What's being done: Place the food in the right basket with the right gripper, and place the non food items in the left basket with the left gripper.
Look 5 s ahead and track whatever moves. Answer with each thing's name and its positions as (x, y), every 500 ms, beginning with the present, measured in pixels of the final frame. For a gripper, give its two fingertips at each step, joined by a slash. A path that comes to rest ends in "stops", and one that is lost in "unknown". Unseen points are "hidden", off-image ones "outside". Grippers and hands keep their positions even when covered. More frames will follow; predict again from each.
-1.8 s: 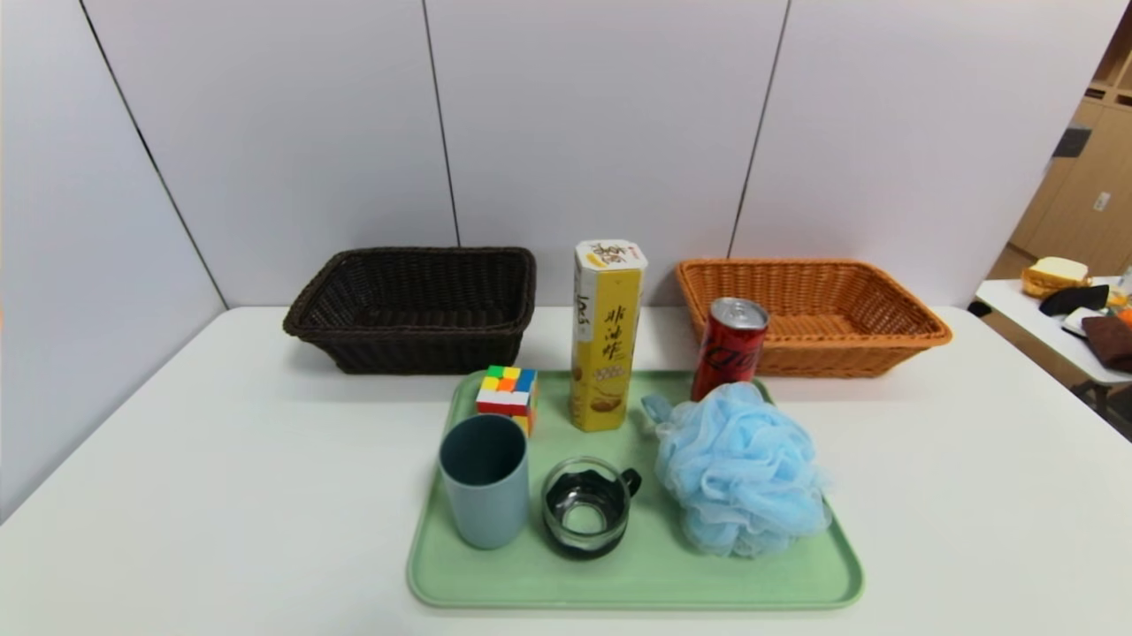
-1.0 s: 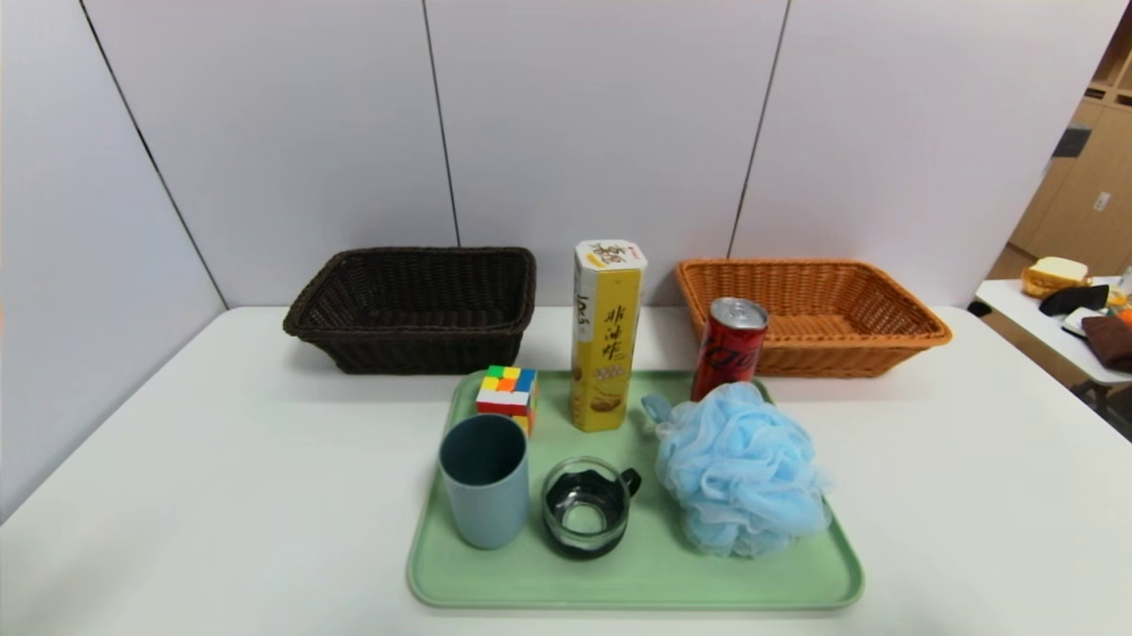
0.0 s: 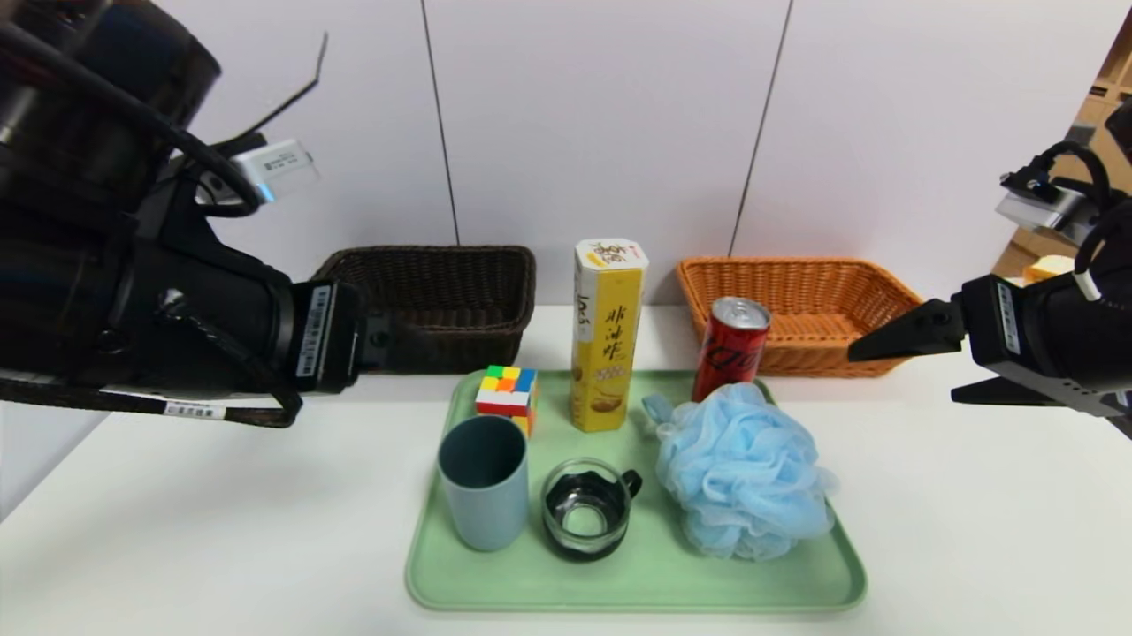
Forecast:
blue-grey plastic cup: (485, 481) (485, 481) (485, 481) (485, 481) (485, 481) (485, 481) (485, 481) (485, 481) (485, 481) (485, 479) (432, 364)
robot's left gripper: (331, 375)/(441, 371) (378, 446)/(478, 473) (348, 485)/(429, 557) (358, 517)/(429, 605) (401, 483)/(479, 552) (422, 478)/(501, 539) (454, 461)/(533, 512) (466, 449)/(545, 494) (464, 453)/(542, 497) (476, 458)/(528, 487) (471, 409)/(525, 435)
robot's right gripper: (863, 363)/(957, 396) (871, 393)/(969, 423) (835, 379)/(927, 392) (828, 401)/(923, 405) (841, 413)/(937, 417) (848, 426)/(944, 429) (850, 431)/(947, 435) (851, 442)/(949, 444) (852, 443)/(949, 445) (857, 446)/(955, 448) (862, 452)/(960, 454)

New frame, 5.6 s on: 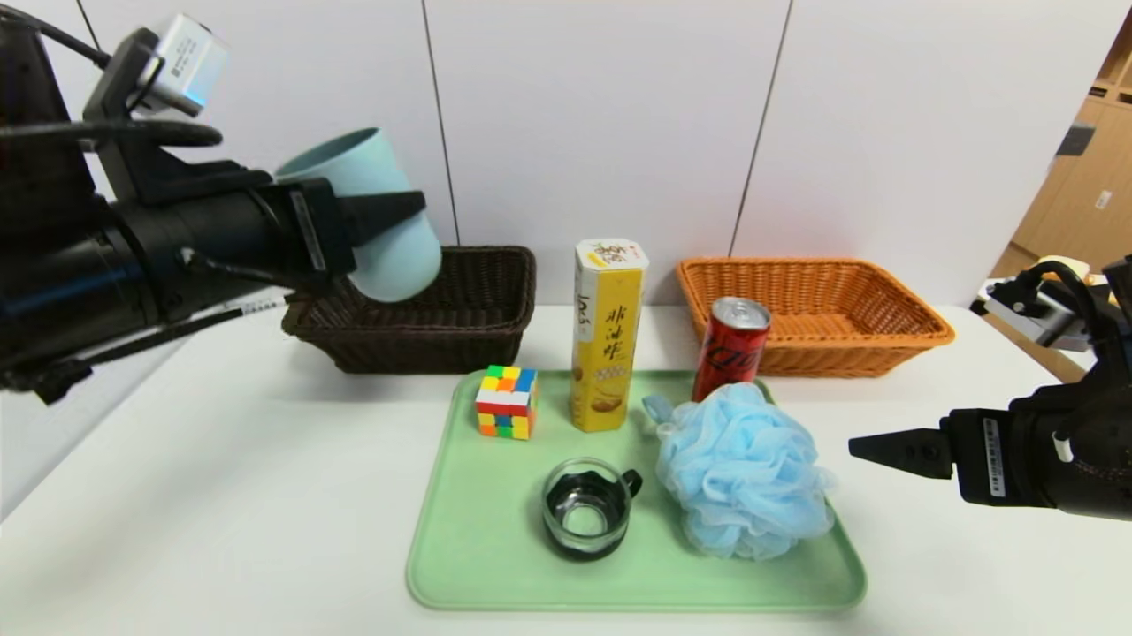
blue-grey plastic cup: (364, 216) (349, 202) (356, 246) (362, 271) (366, 280) (371, 290) hidden hidden hidden hidden (371, 291)
robot's left gripper: (349, 201)/(403, 195) (332, 200)/(380, 192) (339, 255)/(382, 249) (350, 266)/(398, 261) (337, 245)/(396, 239) (332, 241)/(409, 222) (414, 329)/(515, 323) (542, 358)/(668, 383) (641, 398)/(777, 439) (690, 411)/(824, 451) (709, 425)/(827, 466)
robot's right gripper: (863, 450)/(961, 452) (865, 447)/(961, 449) (868, 446)/(964, 452) (866, 447)/(963, 453) (862, 448)/(959, 453) (853, 440)/(947, 448) (914, 406)/(1022, 426) (1034, 384)/outside (1043, 395)/outside (1035, 412)/outside (1030, 416)/outside

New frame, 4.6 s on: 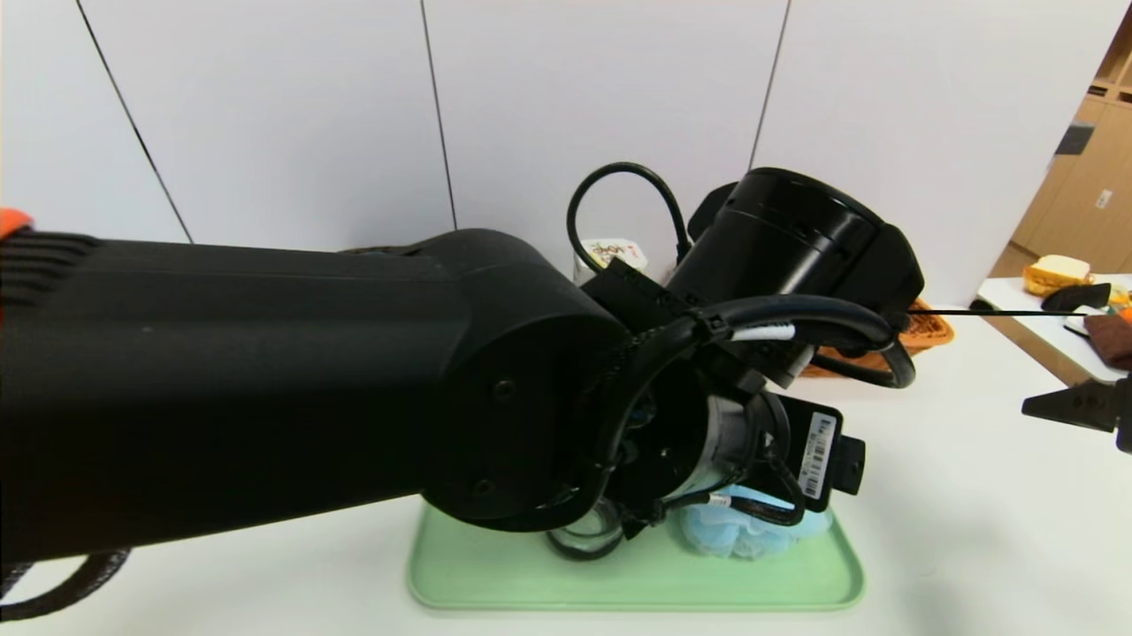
light blue bath pouf: (741, 470) (741, 470) (743, 473) (749, 472) (784, 478) (825, 473) (949, 303) (921, 206) (720, 193) (518, 179) (428, 203)
robot's left gripper: (698, 412)/(830, 452) (712, 427)/(829, 468) (715, 451)/(823, 494) (714, 469)/(811, 510) (741, 481)/(784, 499) (799, 489)/(841, 503) (881, 402)/(942, 409) (940, 81)/(1021, 45) outside (433, 149)/(456, 144) (419, 224)/(440, 222)
robot's right gripper: (1034, 412)/outside (1031, 419)/outside (1035, 423)/outside (1039, 432)/outside (1044, 437)/outside (1044, 452)/outside (1043, 458)/outside (1043, 465)/outside (1043, 441)/outside (1041, 417)/outside (1036, 435)/outside

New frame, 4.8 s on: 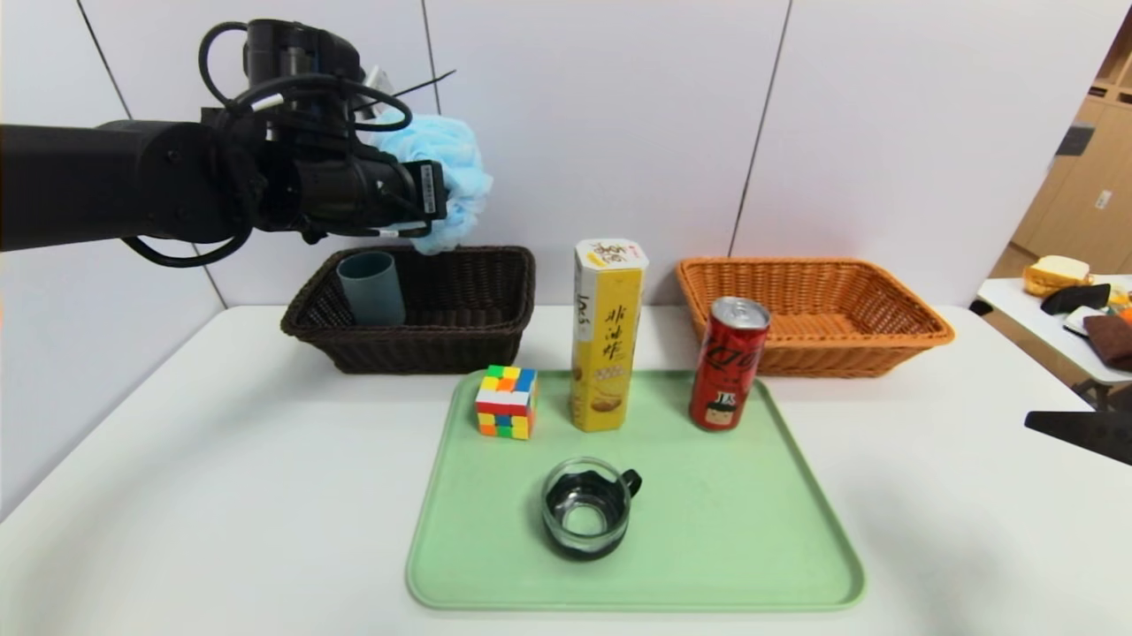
light blue bath pouf: (426, 182) (430, 233) (439, 260) (447, 274) (456, 288) (462, 297) stops
robot's left gripper: (421, 203)/(443, 201) (425, 247)/(445, 246) (425, 268)/(461, 266) (405, 244)/(462, 239) (335, 197)/(414, 176) (294, 284)/(390, 285) (254, 358)/(359, 363) stops
robot's right gripper: (1038, 427)/outside (1035, 437)/outside (1034, 437)/outside (1018, 439)/(1124, 461) (984, 463)/(1076, 463) (891, 478)/(971, 444) (786, 458)/(861, 427) (745, 410)/(824, 396) (701, 409)/(780, 397) (696, 393)/(773, 385) (689, 381)/(764, 375)

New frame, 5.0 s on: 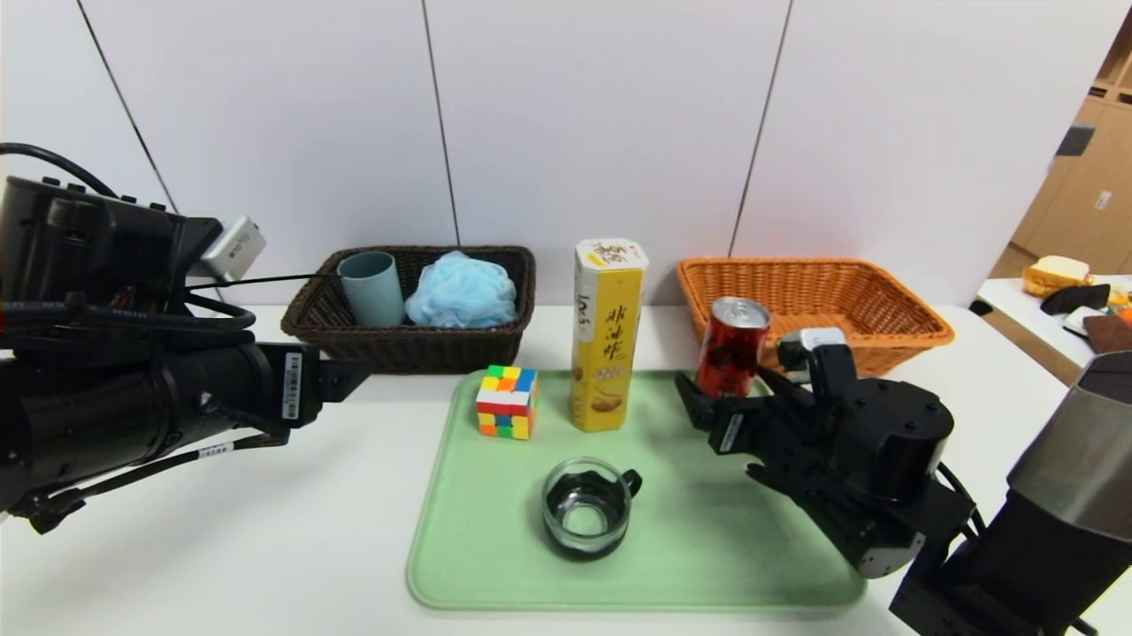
red cola can: (729, 364) (729, 364) (729, 361) (736, 351) (759, 320) (852, 253) (949, 189) (914, 218) (883, 251) (864, 261) (846, 285)
robot's right gripper: (689, 381)/(764, 375) (684, 370)/(757, 366) (695, 365)/(736, 363) (701, 356)/(740, 355) (717, 331)/(759, 329) (795, 220)/(836, 230) (899, 201)/(940, 209) (876, 228)/(914, 232) (849, 260)/(885, 262) (835, 266)/(870, 267) (821, 271)/(866, 273)

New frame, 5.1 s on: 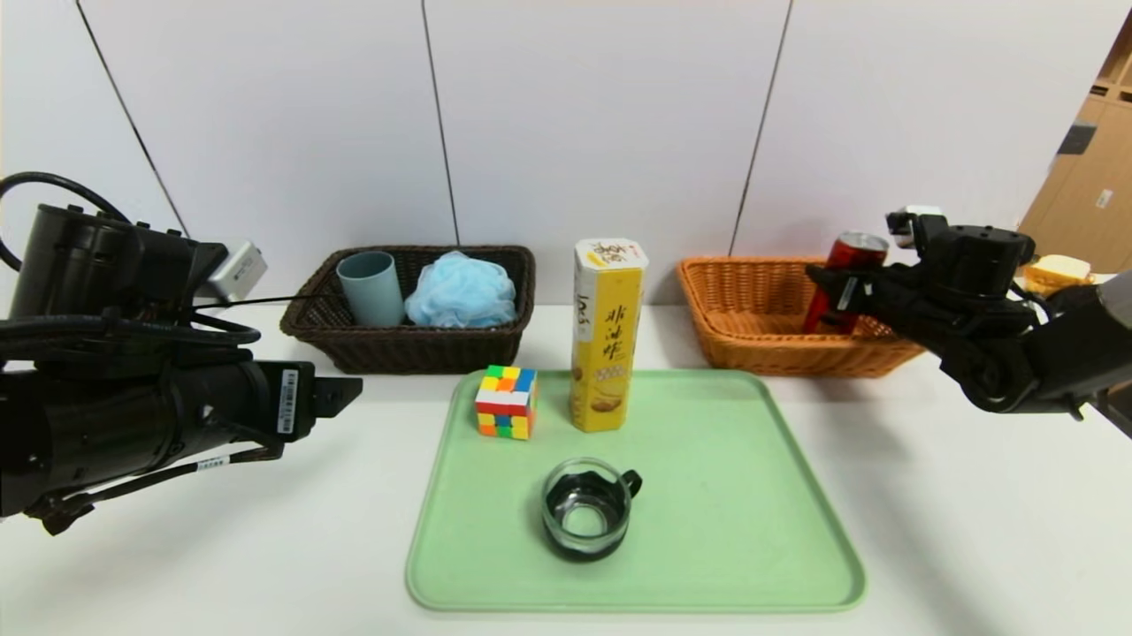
robot's left gripper: (248, 382)/(351, 386) (250, 383)/(352, 387) (248, 382)/(351, 386) (235, 395)/(340, 398) (209, 423)/(318, 425) (195, 441)/(305, 443) (211, 453)/(320, 457) (213, 452)/(321, 456) (214, 450)/(322, 454) (206, 452)/(315, 455) (194, 461)/(304, 465)
robot's right gripper: (820, 271)/(867, 272) (831, 235)/(892, 236) (839, 164)/(908, 161) (732, 320)/(794, 289) (653, 386)/(733, 347) (601, 401)/(682, 368) (586, 401)/(666, 369) (577, 386)/(659, 357) (567, 375)/(649, 350) (562, 360)/(643, 340) (559, 353)/(641, 334)

